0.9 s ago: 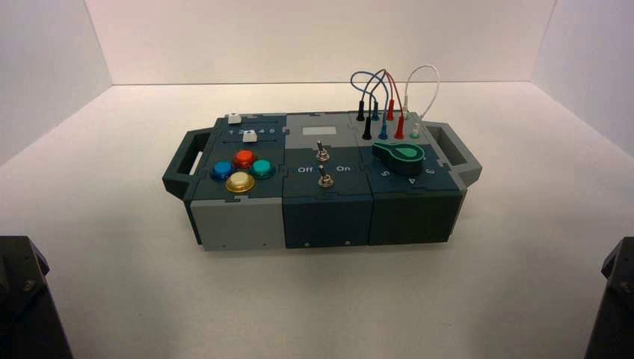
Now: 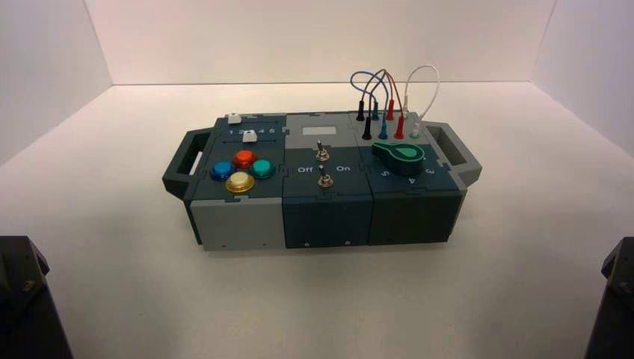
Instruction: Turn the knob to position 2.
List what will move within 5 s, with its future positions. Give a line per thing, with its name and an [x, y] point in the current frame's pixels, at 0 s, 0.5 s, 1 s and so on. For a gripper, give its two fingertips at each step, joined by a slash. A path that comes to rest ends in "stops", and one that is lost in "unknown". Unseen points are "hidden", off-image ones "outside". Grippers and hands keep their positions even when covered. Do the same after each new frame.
robot's left gripper: outside outside [185, 15]/[185, 15] [270, 74]/[271, 75] [311, 101]/[311, 101] [356, 131]/[356, 131] [363, 145]/[363, 145] [369, 147]/[369, 147] [375, 148]/[375, 148] [383, 147]/[383, 147] [391, 142]/[391, 142]

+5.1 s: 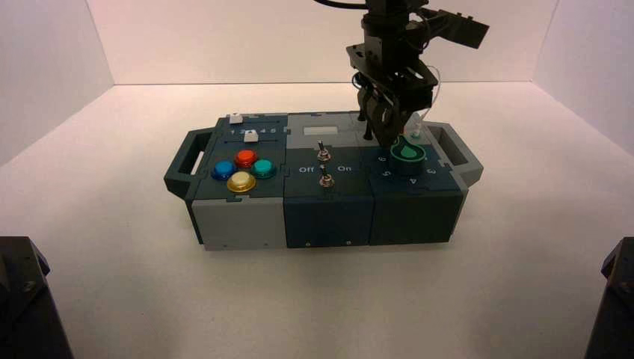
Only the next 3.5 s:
robot's left gripper: [393, 140]/[393, 140] [397, 135]/[397, 135] [404, 134]/[404, 135] [406, 135]/[406, 135] [414, 134]/[414, 134] [419, 134]/[419, 134] [423, 143]/[423, 143] [421, 143]/[421, 143]

